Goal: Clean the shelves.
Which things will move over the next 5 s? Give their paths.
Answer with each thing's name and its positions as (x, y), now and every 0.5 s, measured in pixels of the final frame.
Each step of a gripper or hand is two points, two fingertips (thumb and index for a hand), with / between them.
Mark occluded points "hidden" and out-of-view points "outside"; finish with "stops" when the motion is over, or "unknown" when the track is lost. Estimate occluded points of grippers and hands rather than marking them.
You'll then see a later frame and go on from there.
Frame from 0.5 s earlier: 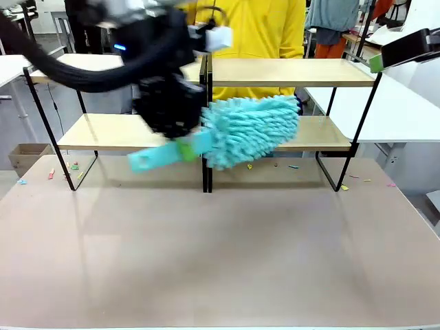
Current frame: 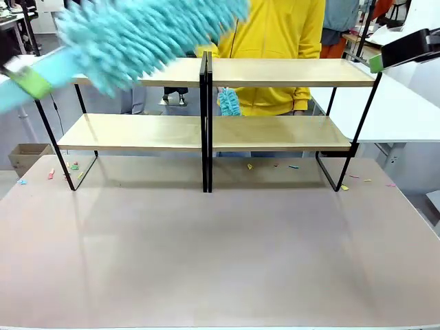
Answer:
turquoise microfiber duster: (113, 49) hidden hidden hidden hidden hidden hidden (52, 231) (55, 243) (82, 216) (81, 228)
turquoise microfiber duster: (229, 103) (253, 121) (278, 139) (293, 144) (307, 145) (288, 144) (261, 144) (244, 143) (300, 141) (307, 136) (303, 124)
small yellow paper scrap: (250, 166) hidden hidden hidden hidden hidden hidden (320, 167) hidden hidden (319, 165)
hand on the left: (223, 80)/(220, 88) (248, 94)/(244, 101) (273, 108)/(268, 114) (284, 111)/(280, 117) (293, 112)/(288, 118) (281, 112)/(276, 117) (265, 112)/(259, 115) (254, 112)/(248, 114) (287, 109)/(284, 115) (290, 104)/(287, 110) (280, 97)/(278, 104)
robot's left gripper: (42, 90)/(42, 91) outside outside outside outside outside outside outside outside outside/(1, 236) outside/(8, 220)
robot's right gripper: (422, 59)/(375, 65) (422, 59)/(375, 65) (422, 58)/(375, 65) (422, 58)/(375, 65) (422, 58)/(375, 65) (412, 73)/(368, 75) (393, 147)/(369, 118) (406, 205)/(388, 167) stops

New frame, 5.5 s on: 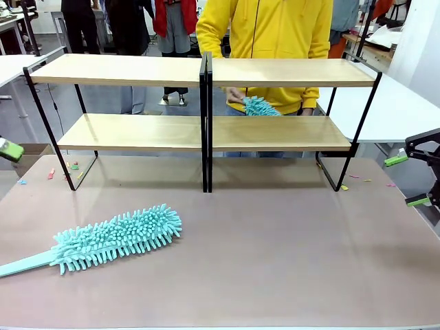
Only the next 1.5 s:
hand on the left: (244, 98)/(243, 104) (227, 118)/(225, 123) (210, 139)/(206, 142) (196, 155)/(192, 157)
hand on the right: (302, 118)/(305, 125) (296, 131)/(298, 137) (289, 144)/(292, 148) (283, 155)/(287, 157)
robot's left gripper: (20, 161)/(19, 162) (11, 125)/(38, 151) (13, 124)/(33, 146) (15, 125)/(34, 147)
robot's right gripper: (409, 205)/(389, 167) (387, 164)/(386, 117) stops

